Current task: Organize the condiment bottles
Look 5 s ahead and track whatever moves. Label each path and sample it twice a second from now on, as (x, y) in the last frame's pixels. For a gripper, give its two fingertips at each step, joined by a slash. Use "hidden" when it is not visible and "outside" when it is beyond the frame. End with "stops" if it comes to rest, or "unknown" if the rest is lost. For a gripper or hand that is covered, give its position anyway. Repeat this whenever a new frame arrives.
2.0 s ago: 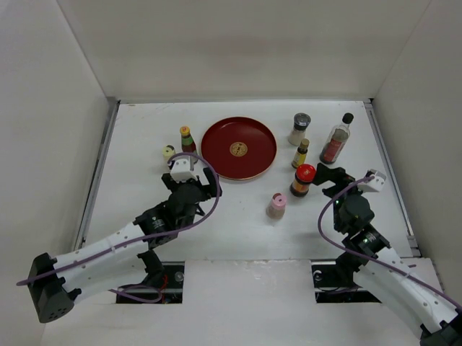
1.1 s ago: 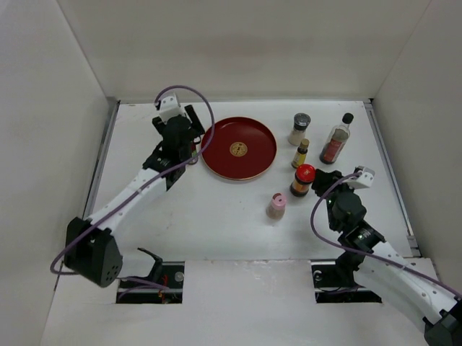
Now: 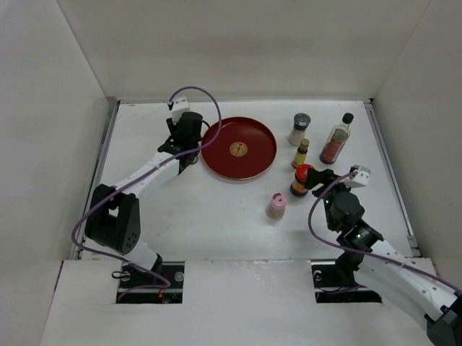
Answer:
green-labelled sauce bottle with yellow cap: (188, 146) hidden (217, 126) stops
robot's left gripper: (181, 133)/(189, 131) (183, 124)/(192, 122) (212, 111)/(220, 110) (216, 112)/(224, 111) (208, 111)/(229, 109) (183, 134)/(206, 128) (157, 166)/(177, 157) (163, 155)/(178, 149) (171, 152)/(182, 147) (205, 146)/(216, 144) (206, 149)/(224, 147)
robot's right gripper: (309, 168)/(325, 173) (309, 166)/(325, 172) (309, 166)/(325, 172) (309, 166)/(326, 172) (309, 166)/(326, 172) (308, 166)/(325, 172) (304, 167)/(322, 173) (301, 169)/(319, 174) (301, 168)/(319, 173) (301, 167)/(319, 172) (300, 169)/(309, 170)

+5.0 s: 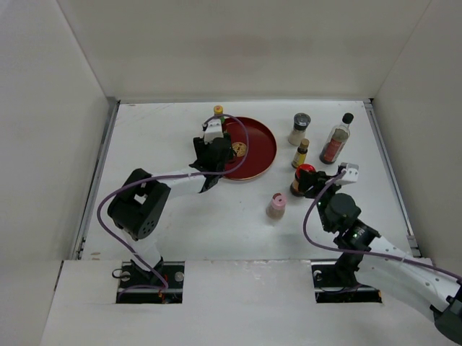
shaker with pink cap: (276, 206) (276, 206) hidden (253, 178) (237, 162) (234, 165) stops
dark jar with red lid: (302, 180) (302, 180) (302, 180) (302, 180) (302, 180) (302, 180) (302, 180) (302, 180) (302, 179) (267, 143) (245, 122)
robot's left gripper: (206, 149)/(224, 147) (200, 146)/(226, 141) (185, 184)/(206, 176) (176, 188)/(195, 177) (177, 187)/(195, 176) (178, 187)/(196, 177) (179, 189)/(198, 178) (180, 190)/(199, 179) (181, 190)/(200, 180) (182, 189)/(202, 180) (185, 190)/(204, 181)
robot's right gripper: (300, 169)/(309, 170) (267, 190)/(291, 185) (267, 200)/(289, 196) (250, 169)/(264, 167) (230, 159)/(243, 157) (227, 157)/(249, 153) (289, 163)/(314, 168) (293, 174)/(317, 178) (294, 174)/(313, 177) (263, 137)/(282, 137) (240, 116)/(257, 115)

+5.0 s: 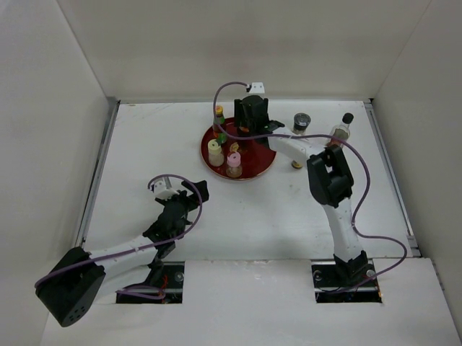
small yellow-labelled bottle: (300, 154) (300, 154) (300, 154) (300, 154) (300, 154) (271, 132) (237, 140) stops
robot's right gripper: (240, 115)/(256, 115) (235, 113)/(255, 113) (275, 96)/(293, 99) (296, 131)/(317, 134) (301, 142)/(309, 143) (270, 116)/(279, 116) (234, 128)/(242, 127) (228, 131)/(238, 130) (233, 121)/(257, 120) (289, 120)/(311, 124) (297, 116)/(314, 120)

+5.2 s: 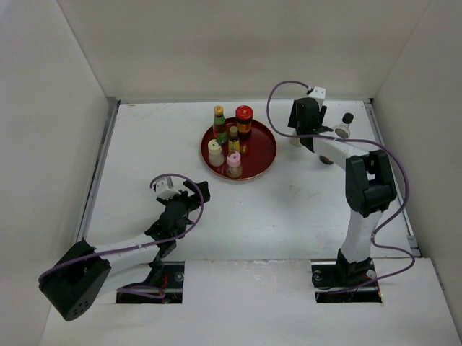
salt grinder with dark top: (299, 129) (275, 130) (258, 132) (258, 132) (258, 132) (258, 132) (258, 132) (258, 132) hidden (258, 132) (258, 132)
tall glass bottle with red label: (336, 140) (336, 140) (336, 140) (336, 140) (324, 140) (311, 141) (298, 142) (272, 143) (257, 145) stops
robot's right gripper: (297, 118)/(313, 122) (260, 118)/(277, 119) (252, 123)/(274, 123) (321, 84)/(347, 94) (334, 115)/(357, 123) (343, 119)/(352, 122) (303, 112)/(313, 113) (267, 119)/(276, 118) (254, 121)/(263, 120) (242, 117)/(268, 116) (302, 133)/(327, 141)

